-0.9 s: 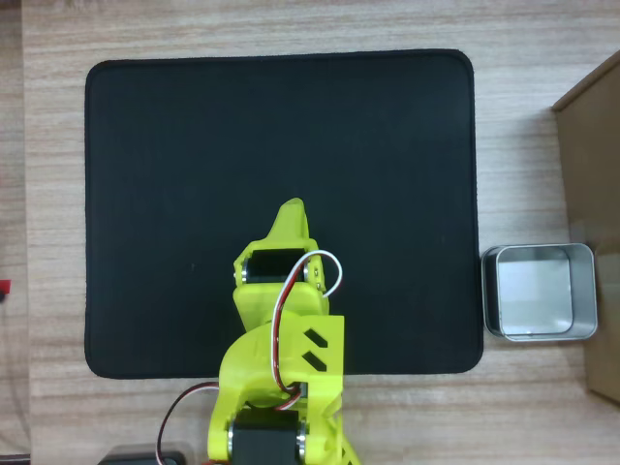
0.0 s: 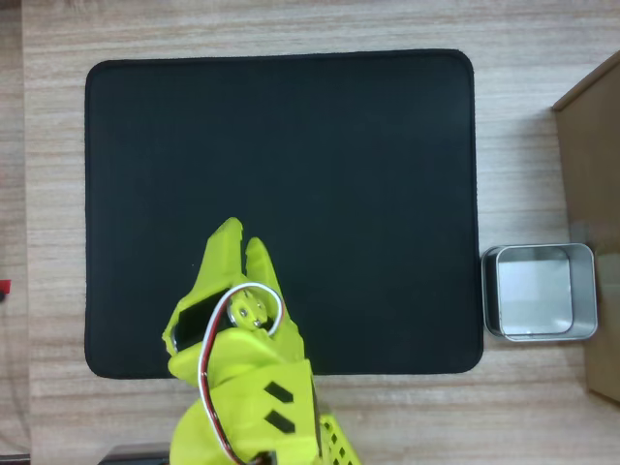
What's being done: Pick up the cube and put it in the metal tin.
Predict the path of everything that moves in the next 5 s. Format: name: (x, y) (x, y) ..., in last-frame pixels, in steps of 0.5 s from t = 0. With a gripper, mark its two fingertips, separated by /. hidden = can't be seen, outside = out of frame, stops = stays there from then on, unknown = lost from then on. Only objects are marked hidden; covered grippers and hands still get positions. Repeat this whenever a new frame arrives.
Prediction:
blue cube: hidden (257, 292) (257, 292) hidden hidden hidden (272, 275) (315, 225) (430, 219) (534, 277) (524, 268)
gripper: (250, 231)/(240, 222) (233, 268)/(218, 254) (253, 283)/(234, 268) (272, 306)/(242, 284) (274, 303)/(236, 277) (274, 303)/(259, 292) (273, 274)/(262, 264) (320, 218)/(313, 205) (437, 219)/(442, 205) (582, 290)/(594, 281) (571, 293)/(597, 270)

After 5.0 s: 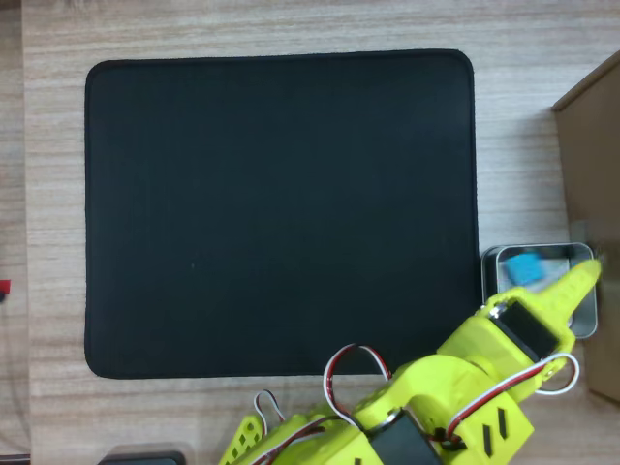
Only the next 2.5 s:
blue cube: (524, 268) (514, 268) stops
gripper: (571, 293)/(597, 270) (567, 278)/(602, 249) (482, 206)/(505, 180) (340, 149)/(340, 149) (291, 174)/(291, 174) unknown

